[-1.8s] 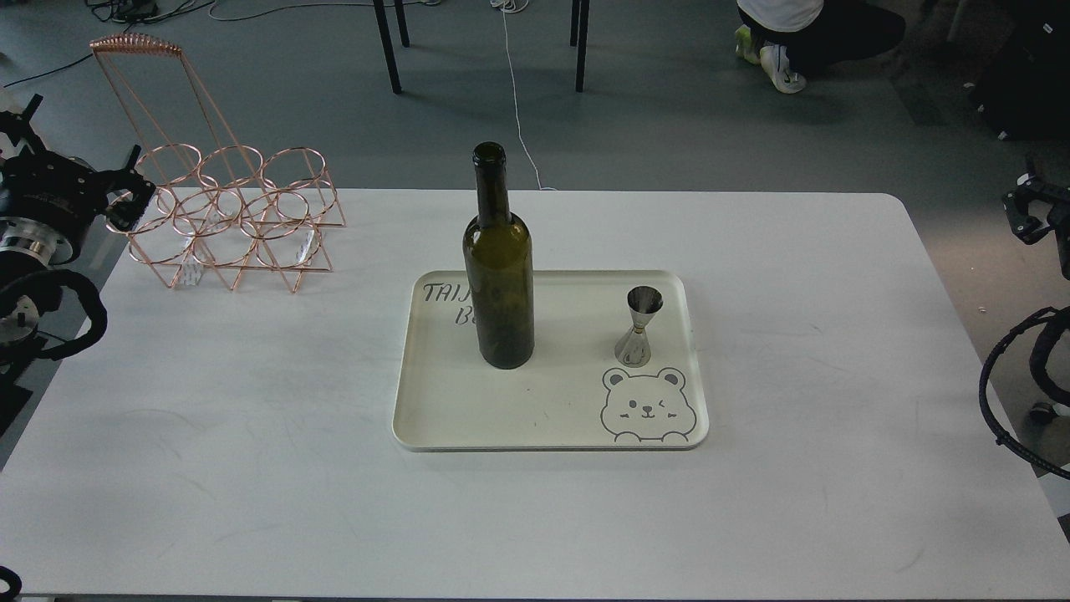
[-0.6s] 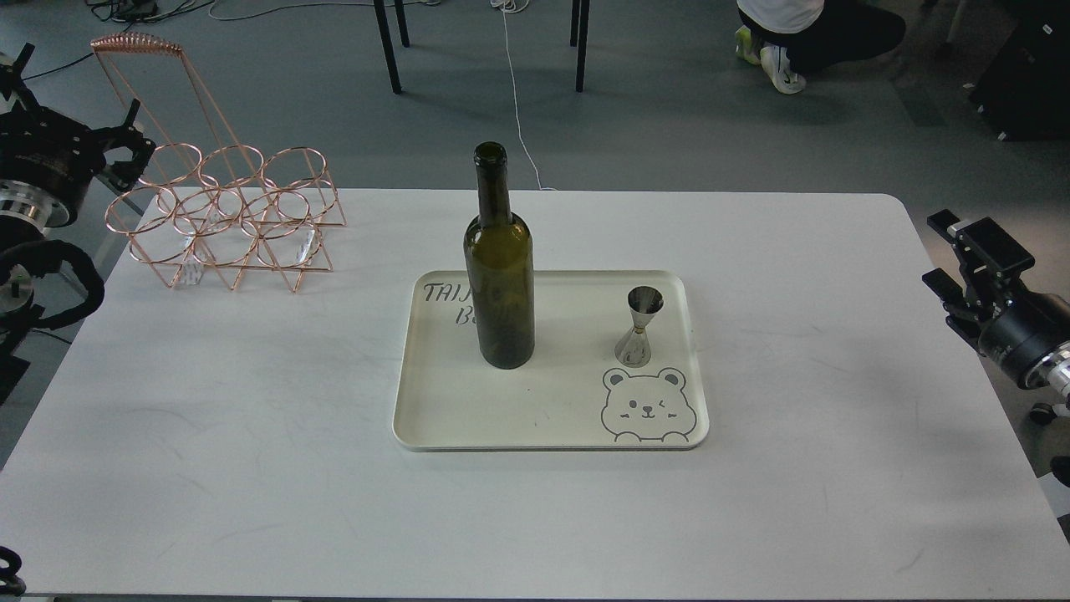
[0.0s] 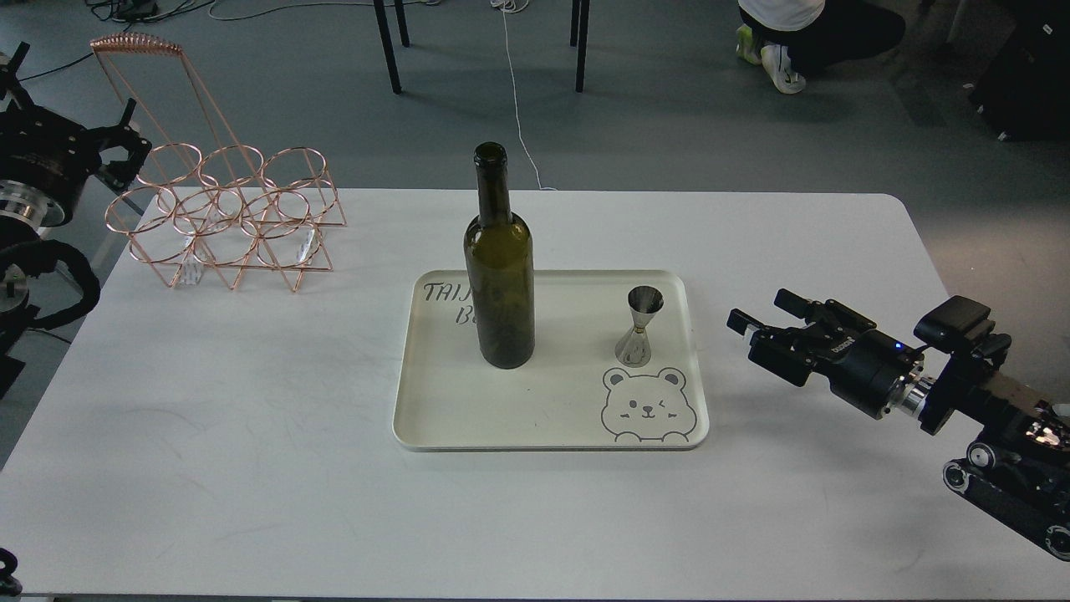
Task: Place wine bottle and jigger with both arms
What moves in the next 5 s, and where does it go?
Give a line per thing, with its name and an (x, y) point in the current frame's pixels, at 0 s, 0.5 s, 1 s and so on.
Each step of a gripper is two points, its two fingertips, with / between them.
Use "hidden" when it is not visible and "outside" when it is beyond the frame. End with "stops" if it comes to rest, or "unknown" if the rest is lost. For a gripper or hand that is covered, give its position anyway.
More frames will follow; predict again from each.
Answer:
steel jigger: (639, 326) (639, 326) (639, 326) (636, 327) (642, 323) (713, 295) (815, 288) (866, 326) (859, 333) stops
robot's left gripper: (32, 56)/(128, 103) (7, 50)/(107, 98) (10, 51)/(109, 101) outside/(97, 93) outside/(95, 87) outside/(77, 72) outside/(72, 70) outside/(72, 70) outside/(65, 69) outside/(69, 58) outside/(100, 35)
robot's right gripper: (725, 320)/(767, 299) (644, 352)/(681, 320) (620, 333)/(639, 315) (614, 334)/(629, 319) (616, 326)/(620, 322) (687, 278)/(692, 274) (828, 294)/(834, 293) (845, 315)/(864, 313) (825, 337)/(871, 331) (917, 354)/(972, 350) outside

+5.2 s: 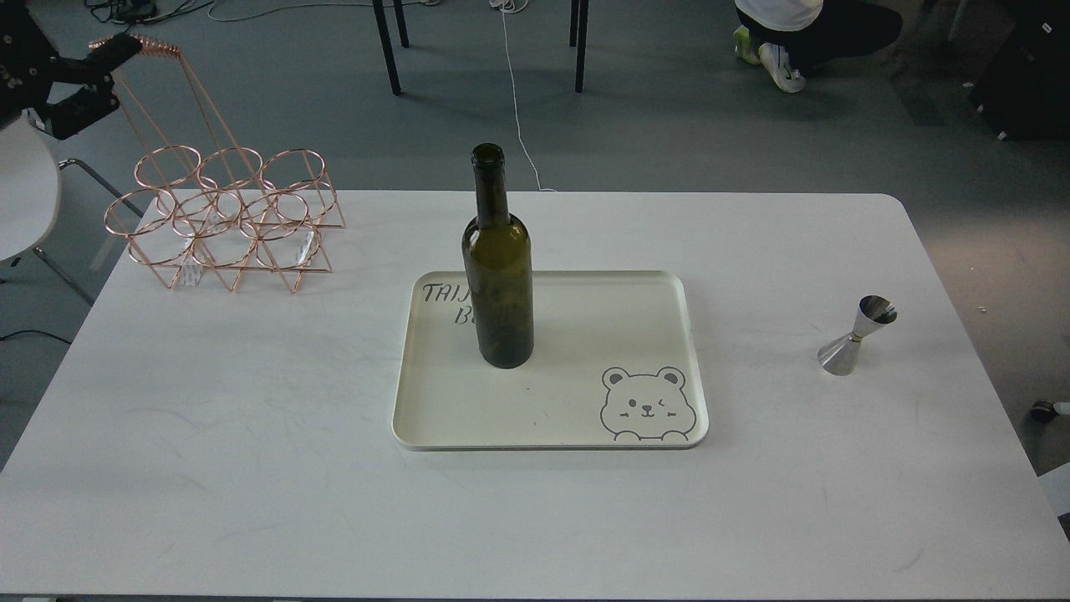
dark green wine bottle: (498, 269) (498, 269) (498, 269) (498, 269) (463, 209) (255, 136) (231, 126) (223, 121) (234, 133) (246, 158) (258, 183)
robot's left gripper: outside/(158, 49) (398, 185)/(349, 166) (511, 243)/(462, 192) (520, 192)/(504, 179) (480, 133)/(473, 128) outside outside outside (192, 9)/(181, 8) (225, 58)/(208, 55) (250, 82)/(210, 77)

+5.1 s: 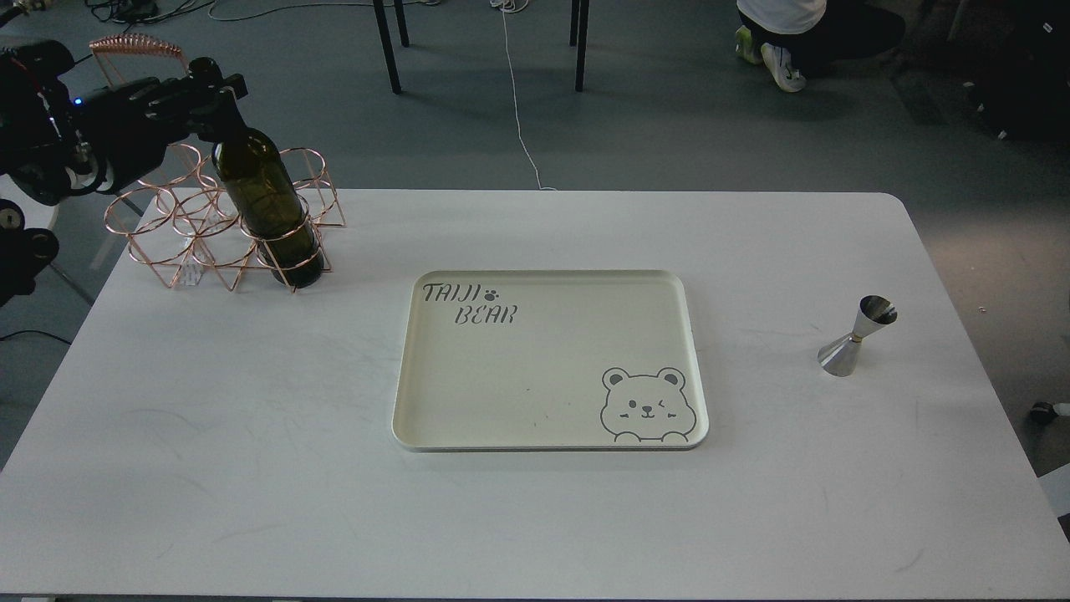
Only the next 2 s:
robot's left gripper: (256, 90)/(206, 83) outside outside/(51, 24) outside/(95, 123) unknown
robot's right gripper: outside outside outside outside/(1045, 142) unknown

